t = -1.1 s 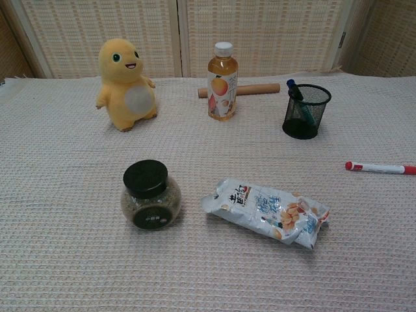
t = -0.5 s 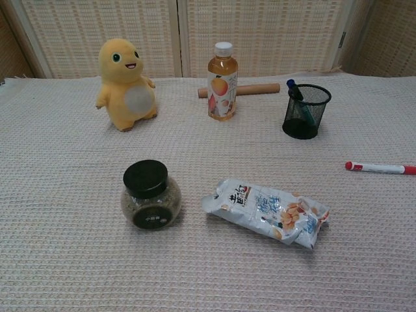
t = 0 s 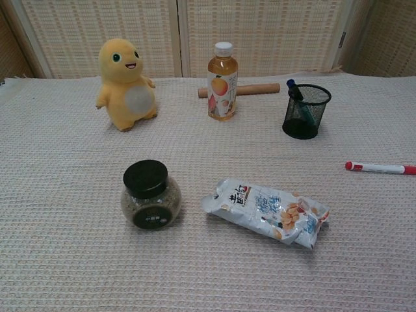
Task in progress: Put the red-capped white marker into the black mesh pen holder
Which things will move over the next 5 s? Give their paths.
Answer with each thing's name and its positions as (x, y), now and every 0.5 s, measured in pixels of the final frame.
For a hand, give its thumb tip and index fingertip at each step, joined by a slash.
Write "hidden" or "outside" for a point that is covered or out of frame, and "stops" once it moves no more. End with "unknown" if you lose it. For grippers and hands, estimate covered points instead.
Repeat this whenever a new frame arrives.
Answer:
red-capped white marker: (383, 168) (383, 168) (383, 168) (383, 168) (383, 169) (384, 169) (382, 168) (381, 164) (374, 133) (345, 74) (314, 53)
five-fingered robot hand: outside (413, 169)/(392, 137) (376, 174)/(352, 146) (369, 180)/(352, 158) (370, 174)/(362, 158) (369, 172)/(364, 160) (368, 172)/(366, 161) (365, 167)/(365, 157) (360, 135)/(362, 123) (337, 71)/(342, 60) (305, 50)/(310, 39)

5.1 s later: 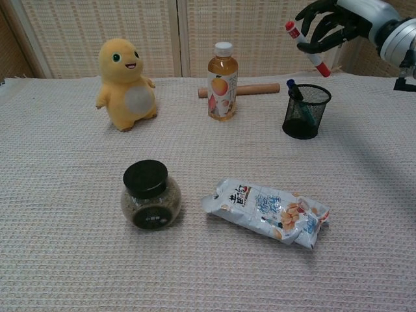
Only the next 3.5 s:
red-capped white marker: (307, 49) (310, 71) (298, 86) (301, 99) stops
five-fingered robot hand: (299, 46)/(304, 35) (301, 68)/(306, 58) (288, 83)/(285, 70) (297, 67)/(287, 45) (339, 43)/(324, 17) outside outside outside

